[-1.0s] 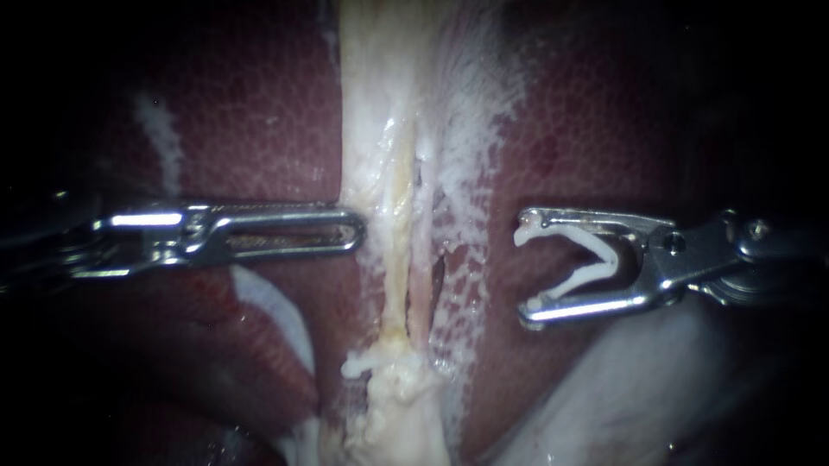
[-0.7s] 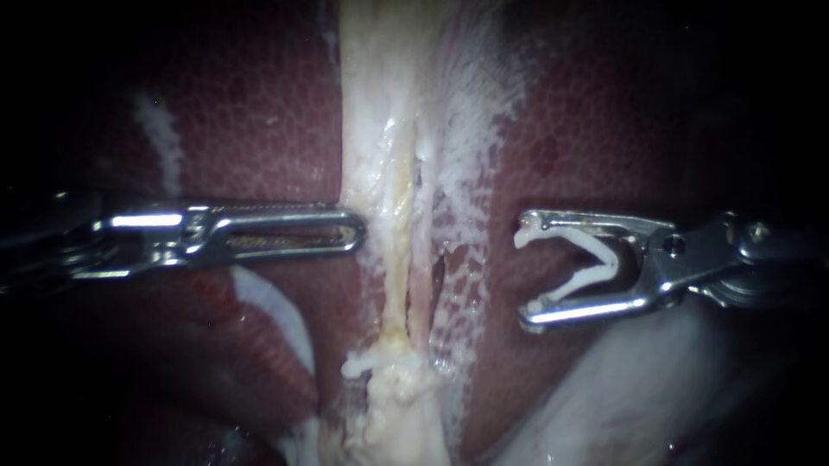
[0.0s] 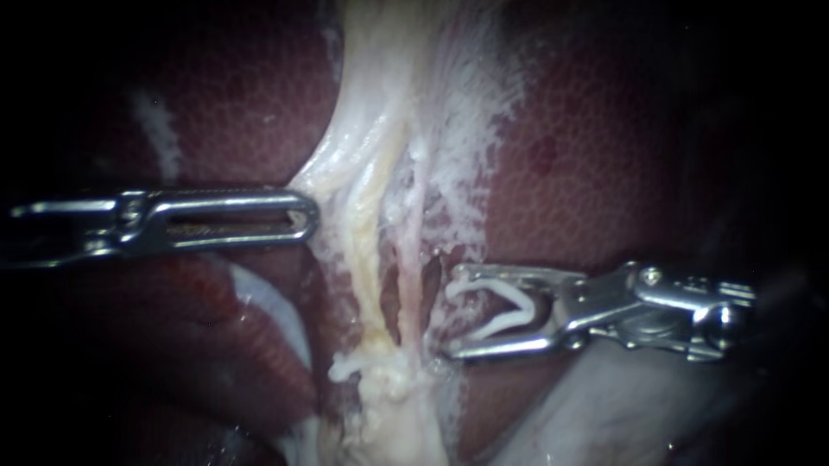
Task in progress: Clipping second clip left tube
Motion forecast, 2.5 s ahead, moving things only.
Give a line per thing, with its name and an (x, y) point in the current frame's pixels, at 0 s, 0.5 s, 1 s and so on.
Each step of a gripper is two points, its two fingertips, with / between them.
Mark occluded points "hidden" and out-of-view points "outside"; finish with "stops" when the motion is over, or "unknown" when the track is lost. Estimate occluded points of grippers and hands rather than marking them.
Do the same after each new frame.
white surgical clip: (492, 311) (433, 340) (394, 346) (361, 348) stops
left gripper: (317, 216)/(312, 210) (306, 224)/(301, 217) (306, 224)/(301, 217) (312, 232)/(307, 224) stops
right gripper: (452, 273)/(440, 352) (392, 306)/(382, 379) (360, 312)/(346, 387) (329, 321)/(315, 386) (312, 335)/(302, 377) (313, 344)/(312, 366)

